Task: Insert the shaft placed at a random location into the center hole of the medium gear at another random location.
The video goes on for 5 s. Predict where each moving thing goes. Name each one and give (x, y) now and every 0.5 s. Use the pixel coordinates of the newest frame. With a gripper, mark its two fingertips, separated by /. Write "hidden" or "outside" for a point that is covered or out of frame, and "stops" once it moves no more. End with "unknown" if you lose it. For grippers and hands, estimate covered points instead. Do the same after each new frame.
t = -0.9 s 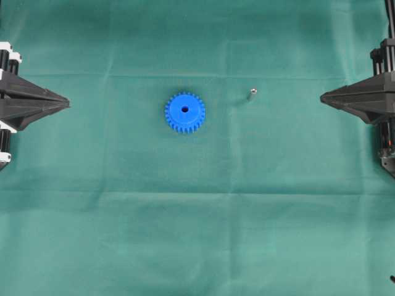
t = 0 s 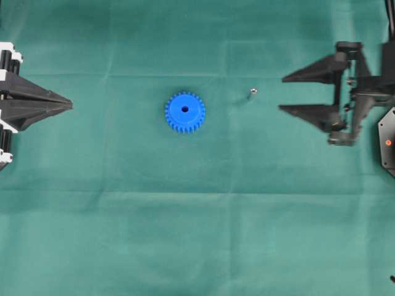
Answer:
small metal shaft: (252, 94) (252, 94) (252, 94) (252, 94) (251, 91) (251, 81) (231, 83) (187, 95) (183, 100) (181, 102) (179, 99)
robot's right gripper: (274, 110)/(277, 72) (248, 106)/(256, 72) (244, 104)/(253, 73) (246, 91)/(247, 86) (245, 89)/(246, 84) (245, 76)/(246, 71) (223, 80)/(224, 74) (178, 92)/(179, 87) (175, 96)/(176, 91) (172, 99)/(173, 93) (171, 98)/(172, 93)

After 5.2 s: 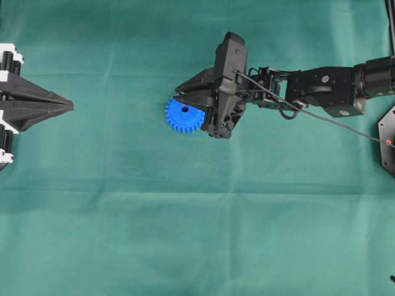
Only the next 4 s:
small metal shaft: (179, 97) (180, 102) (181, 104) (180, 104) (183, 108) (183, 110) (183, 111) (183, 111) hidden
robot's right gripper: (170, 95)/(171, 89) (171, 99)/(172, 94) (172, 101)/(173, 96) (171, 101)/(173, 96) (173, 106)/(174, 100) (174, 107)/(175, 102) (174, 108)/(175, 102) (169, 127)/(175, 95) (167, 111)/(172, 72)

